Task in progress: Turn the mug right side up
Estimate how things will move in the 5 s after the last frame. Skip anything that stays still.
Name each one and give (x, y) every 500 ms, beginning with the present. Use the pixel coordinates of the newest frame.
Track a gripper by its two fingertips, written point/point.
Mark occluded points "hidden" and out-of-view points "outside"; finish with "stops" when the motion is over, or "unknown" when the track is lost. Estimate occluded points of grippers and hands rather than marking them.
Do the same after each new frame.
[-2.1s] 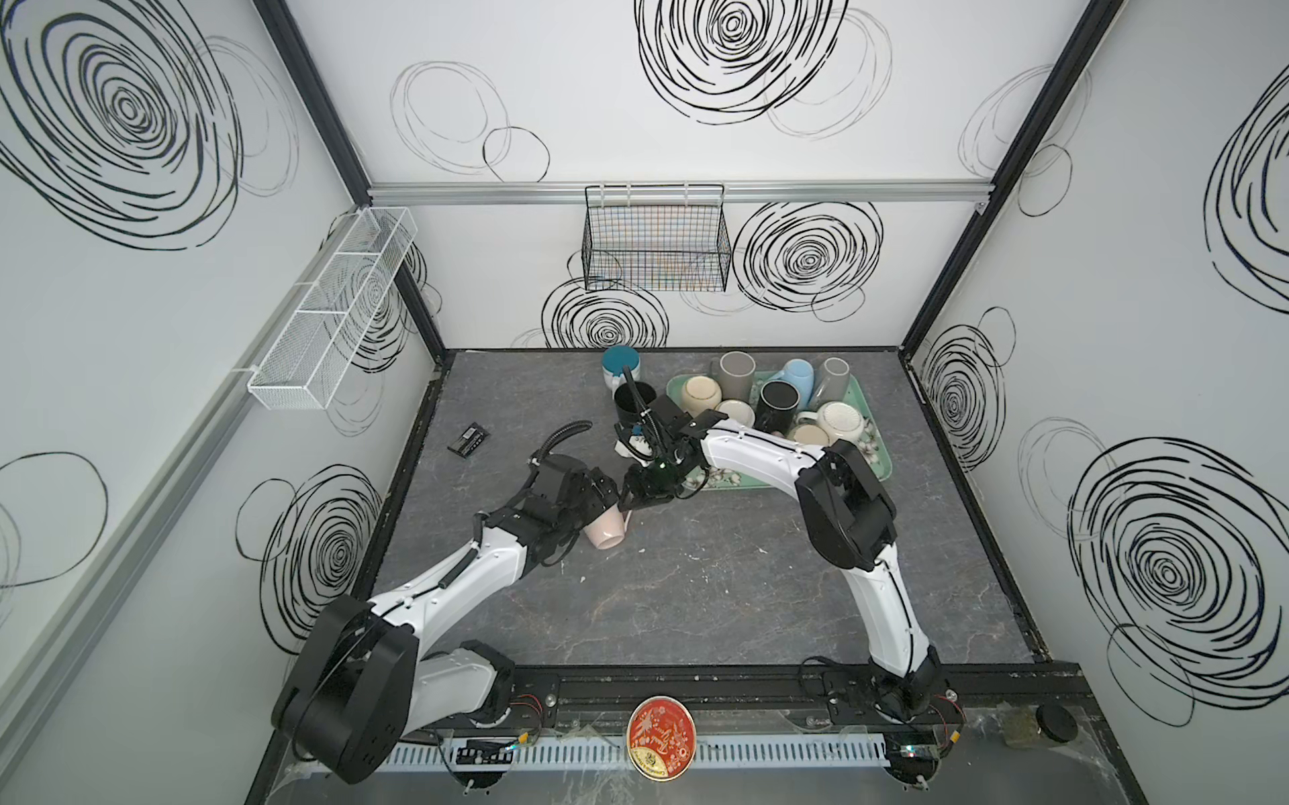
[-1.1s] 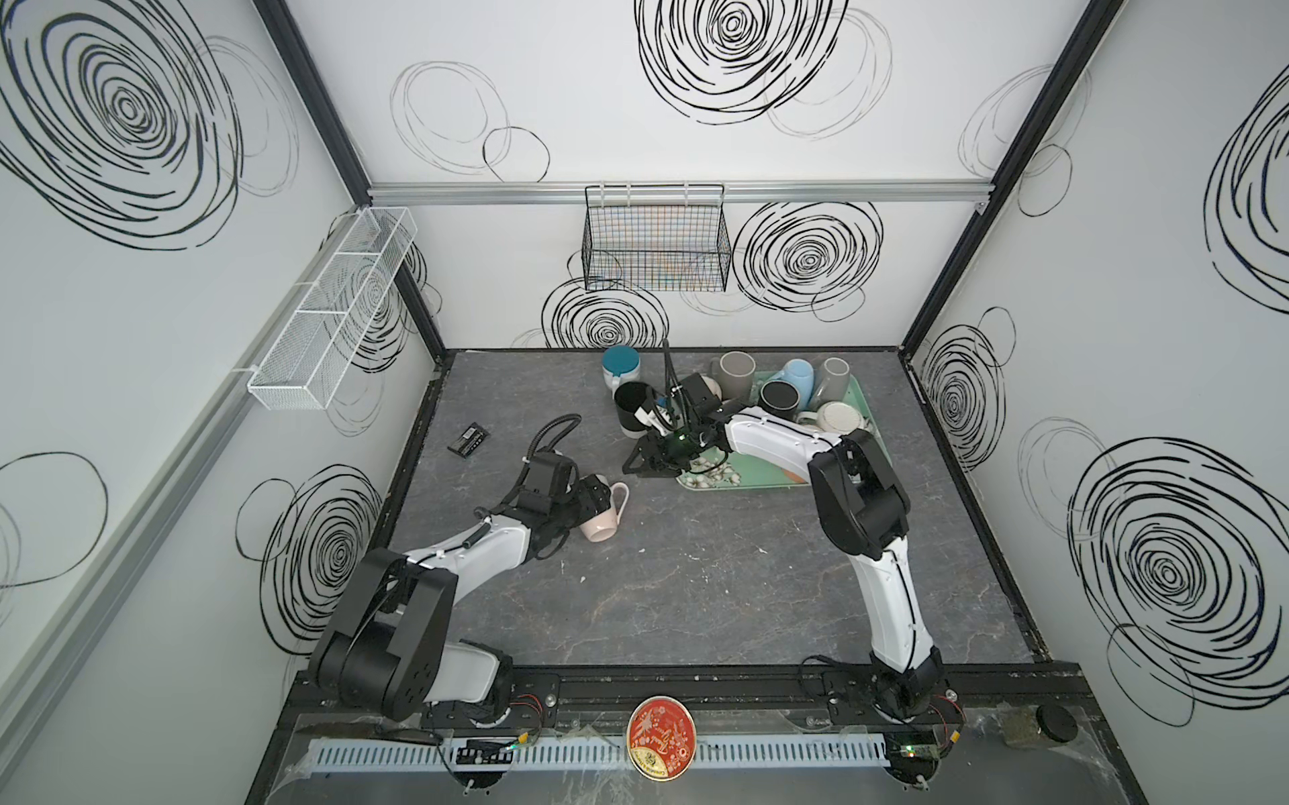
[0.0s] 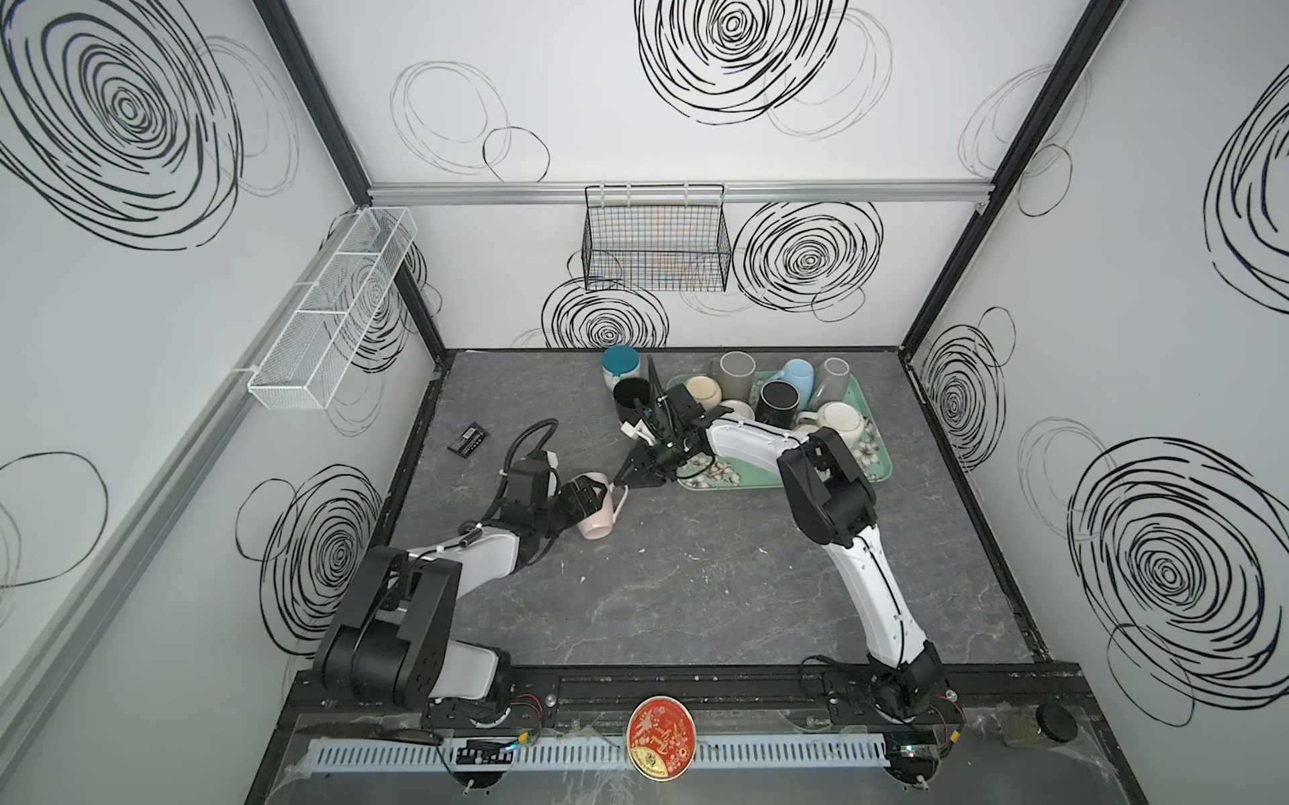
pink mug: (596, 507) (593, 495) (591, 484) (602, 480) (612, 471) (619, 459) (657, 481) (667, 487) (665, 487) (666, 487) (656, 482)
robot's left gripper: (576, 508)/(603, 491) (572, 509)/(600, 491) (571, 485)/(603, 469) (572, 485)/(607, 468) (566, 483)/(600, 465) (587, 496)/(614, 474) (612, 514)/(636, 491) (611, 506)/(640, 482) (599, 511)/(635, 486) (648, 520)/(674, 492) (651, 509)/(671, 486)
robot's right gripper: (615, 486)/(621, 488) (617, 491)/(621, 491) (619, 461)/(622, 459) (624, 455)/(626, 453) (635, 445)/(638, 442) (644, 438)/(646, 435) (659, 445)/(660, 444) (668, 441)/(669, 440) (684, 429)/(696, 427) (676, 465)/(691, 464) (669, 472)/(684, 472)

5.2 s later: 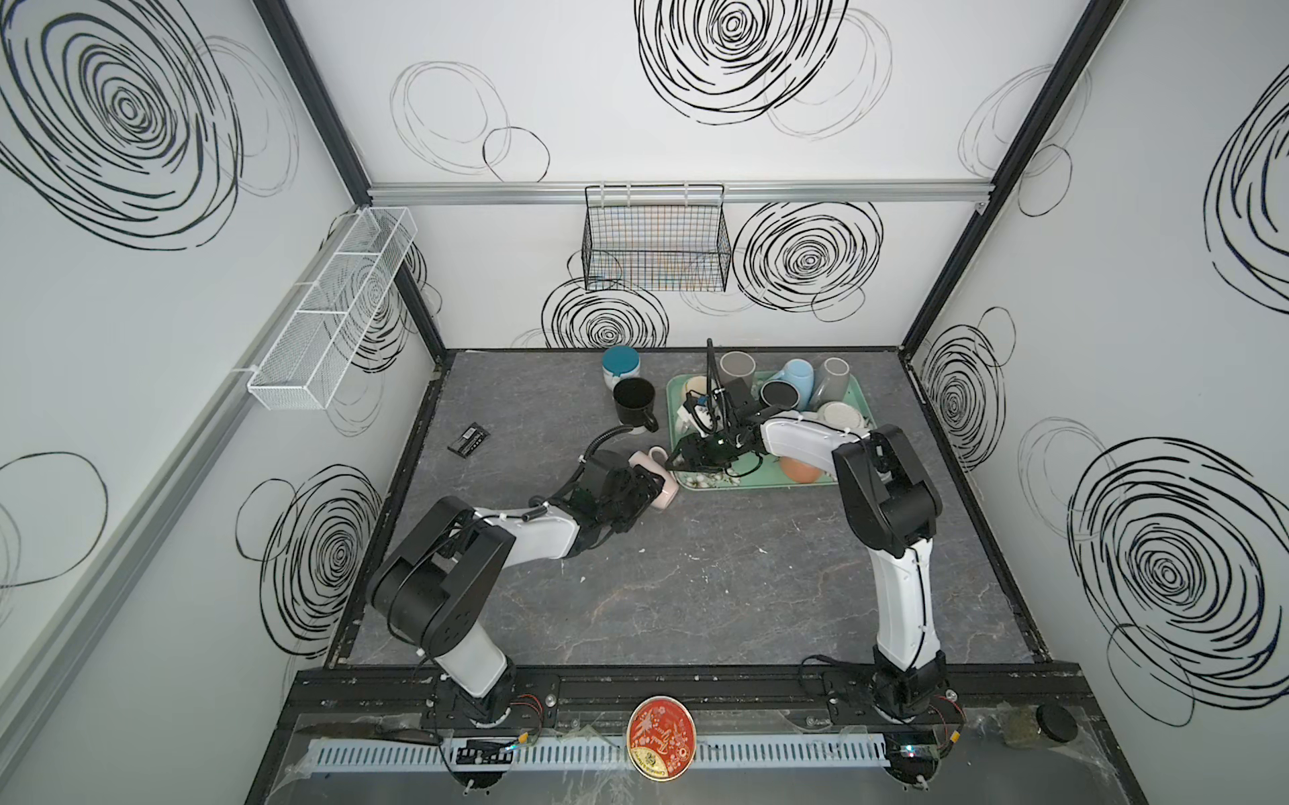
pink mug: (651, 479) (642, 470) (642, 469) (642, 467) (642, 467) (642, 466) (635, 470) (630, 474) (628, 475) (627, 470) (623, 456)
robot's left gripper: (643, 504)/(662, 481) (635, 494)/(653, 476) (633, 488)/(651, 474) (631, 488)/(650, 476) (631, 488)/(650, 477) (629, 488)/(648, 478) (621, 498)/(647, 485) (612, 528)/(633, 515) (623, 521)/(638, 511) (625, 512)/(631, 507) (619, 490)/(622, 488)
robot's right gripper: (666, 469)/(679, 469) (660, 465)/(673, 465) (659, 445)/(671, 447) (664, 440)/(677, 442) (663, 446)/(673, 448) (669, 449)/(671, 449) (666, 451)/(669, 451) (652, 473)/(654, 470) (653, 475)/(656, 471) (654, 470)/(657, 467) (647, 450)/(650, 447)

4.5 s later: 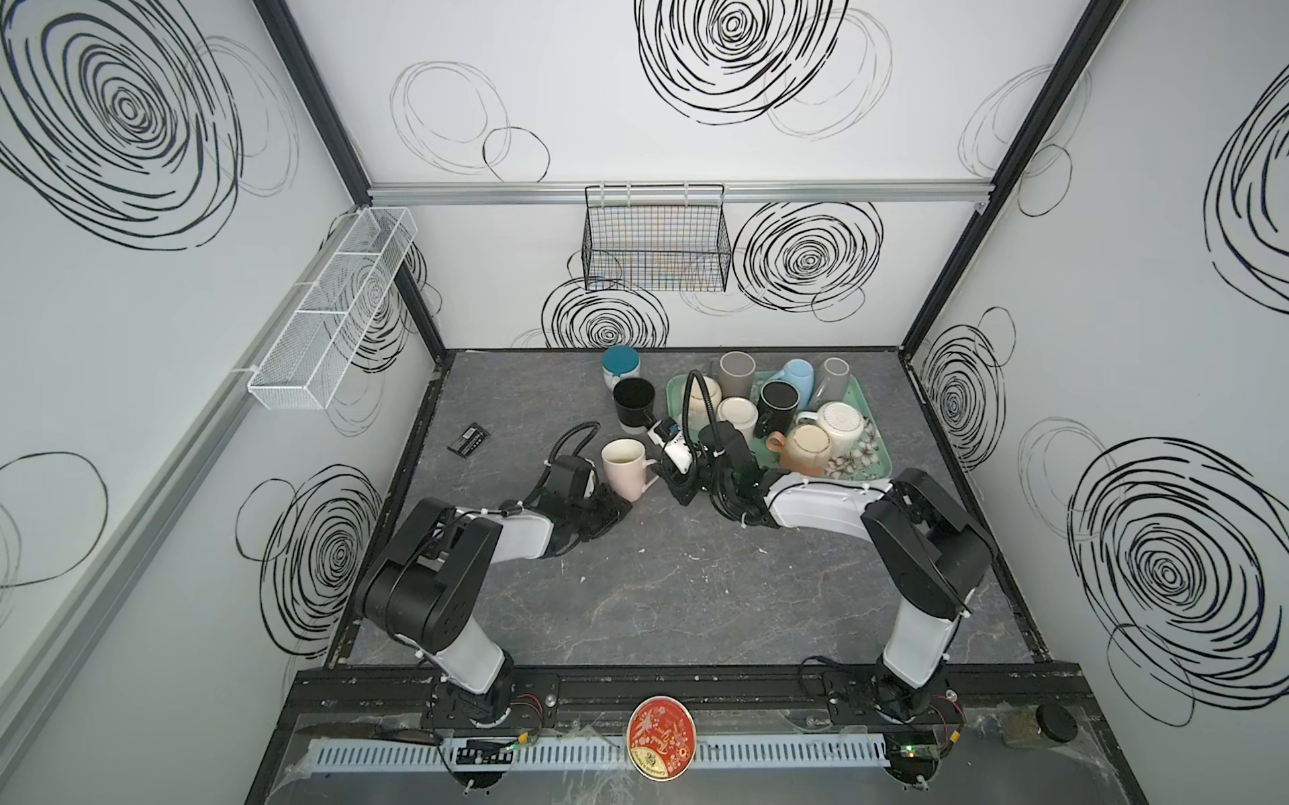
robot's left gripper: (624, 511)/(630, 506) (619, 489)/(622, 487) (623, 483)/(625, 481) (624, 484)/(626, 481) (619, 485)/(625, 480) (663, 464)/(682, 461) (719, 442)/(749, 446) (717, 431)/(737, 433) (723, 432)/(737, 434) (716, 451)/(722, 452) (696, 457)/(717, 460)
robot's right gripper: (653, 469)/(656, 465) (647, 449)/(650, 446) (650, 445)/(654, 442) (652, 460)/(662, 448) (677, 426)/(693, 413) (810, 393)/(833, 396) (812, 426)/(831, 434) (801, 433)/(818, 441) (784, 438)/(801, 446) (780, 438)/(797, 447) (770, 441)/(787, 450)

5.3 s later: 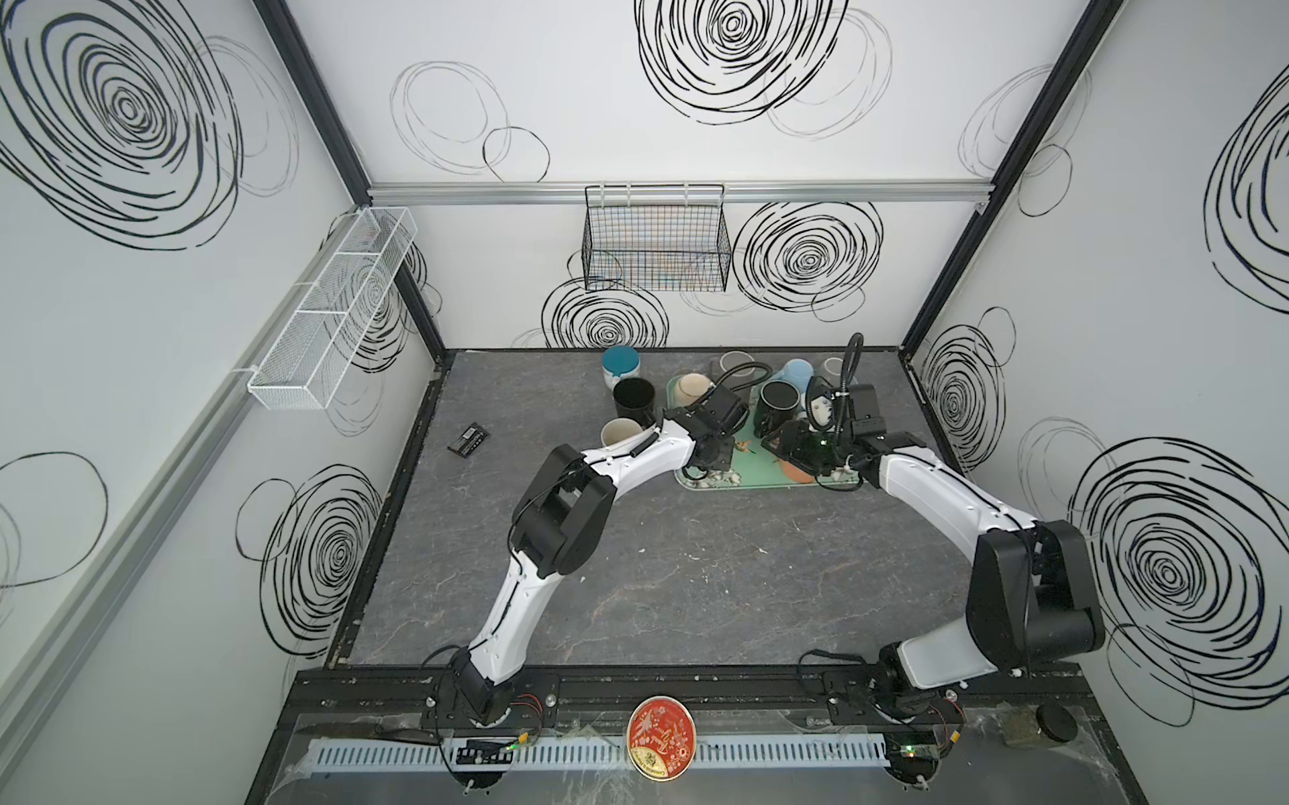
white mug with red interior: hidden hidden (740, 372) (738, 323) (747, 310) (744, 308) (732, 310) (715, 310) (621, 415) (614, 476) (628, 483)
robot's left gripper: (708, 454)/(713, 455) (714, 458)/(720, 460) (727, 388)/(733, 388) (736, 352)/(741, 351) (749, 340)/(752, 338) (752, 338)/(755, 335) (738, 352)/(746, 345) (692, 373)/(706, 363) (543, 440)/(554, 423) (538, 499)/(548, 482) (542, 505)/(553, 487)
robot's right gripper: (764, 444)/(780, 452) (776, 429)/(789, 442) (784, 392)/(791, 407) (767, 350)/(767, 365) (763, 343)/(761, 357) (758, 334)/(755, 341) (746, 339)/(744, 342) (738, 334)/(738, 336) (633, 431)/(636, 427) (639, 491)/(641, 485) (656, 490)/(658, 485)

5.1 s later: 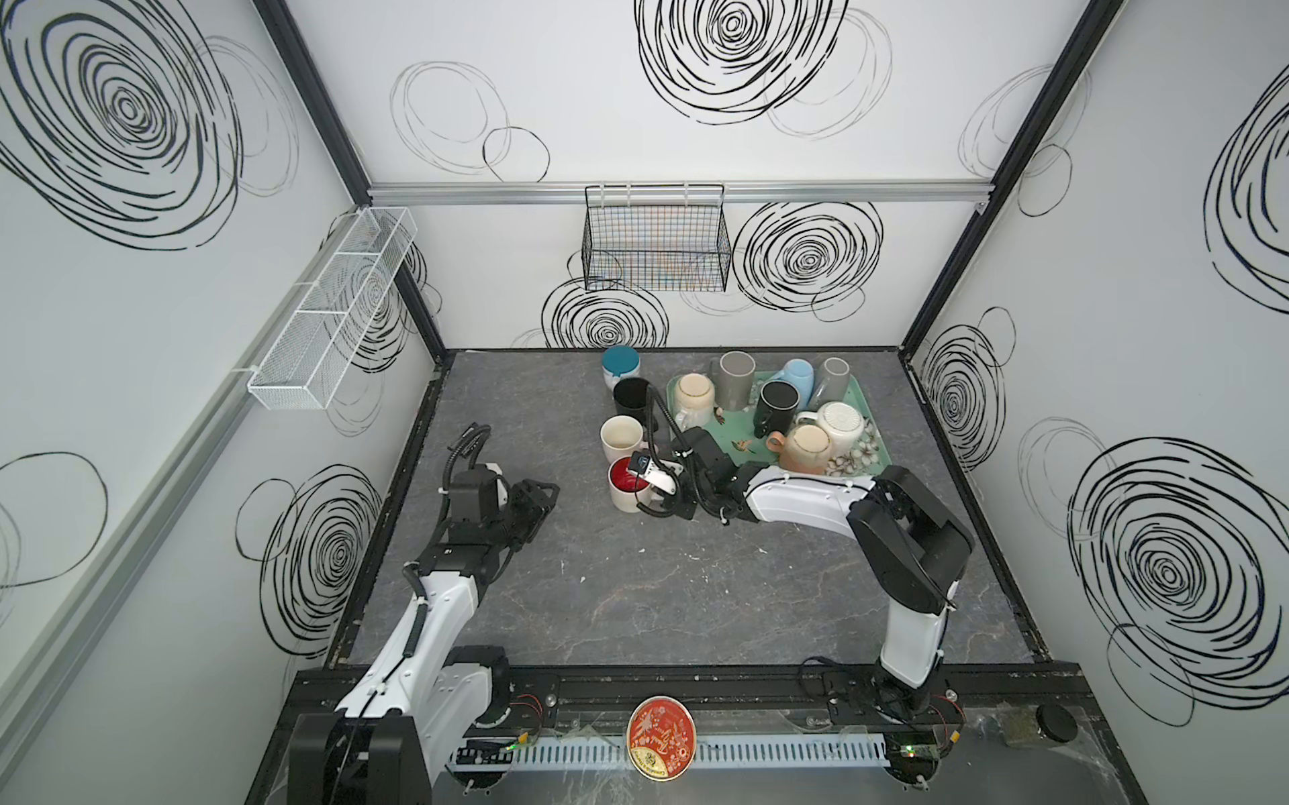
orange and cream mug: (804, 451) (804, 451) (804, 451) (804, 451) (792, 451) (759, 456) (749, 457) (745, 457) (742, 457) (742, 454) (747, 444)
robot's left gripper: (547, 506)/(558, 489) (566, 503)/(579, 487) (625, 443)/(645, 434) (718, 452)/(741, 451) (723, 463)/(746, 462) (715, 459)/(738, 460) (696, 434)/(720, 444) (709, 433)/(727, 461) (711, 446)/(722, 469) (715, 456)/(720, 465) (719, 456)/(723, 462)
robot's right gripper: (658, 488)/(660, 482) (668, 486)/(677, 463) (751, 397)/(778, 387) (836, 425)/(863, 436) (803, 428)/(825, 438) (752, 434)/(774, 432) (750, 411)/(773, 410) (798, 434)/(820, 445) (790, 445)/(811, 456) (781, 450)/(801, 461) (781, 449)/(800, 462)

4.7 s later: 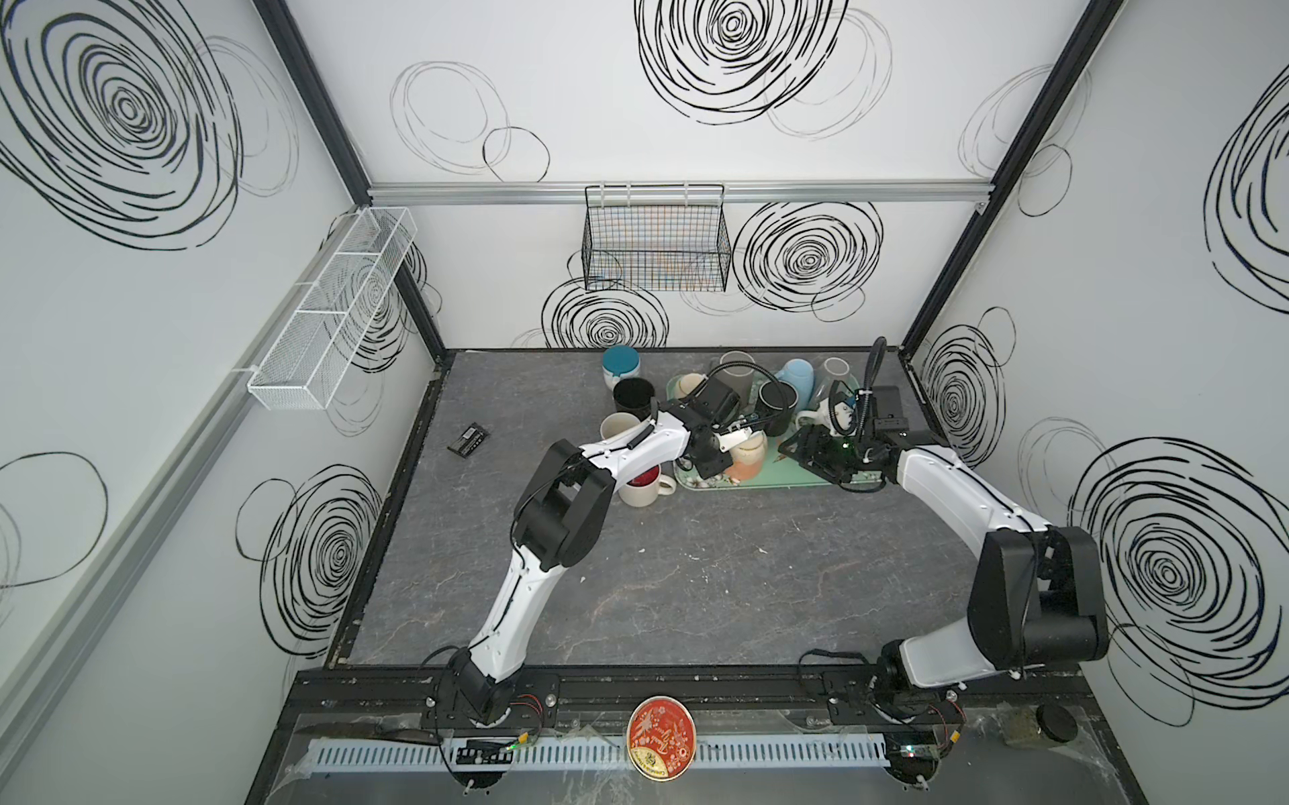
orange and cream mug: (743, 453) (750, 438) (754, 377) (763, 333) (770, 316) (776, 314) (769, 311) (757, 329) (698, 367) (635, 491) (633, 511)
robot's left gripper: (716, 455)/(720, 462) (721, 452)/(726, 458) (735, 398)/(742, 401) (753, 361)/(759, 361) (760, 346)/(765, 346) (766, 350)/(770, 350) (764, 347)/(768, 346) (703, 356)/(717, 358) (591, 382)/(611, 378) (544, 433)/(567, 423) (541, 460)/(564, 448)
robot's right gripper: (780, 450)/(800, 462) (787, 442)/(804, 456) (794, 416)/(804, 430) (777, 396)/(780, 404) (778, 373)/(778, 381) (778, 350)/(777, 355) (769, 347)/(769, 348) (760, 362)/(761, 364) (712, 391)/(715, 390) (660, 503)/(662, 496) (664, 514)/(665, 507)

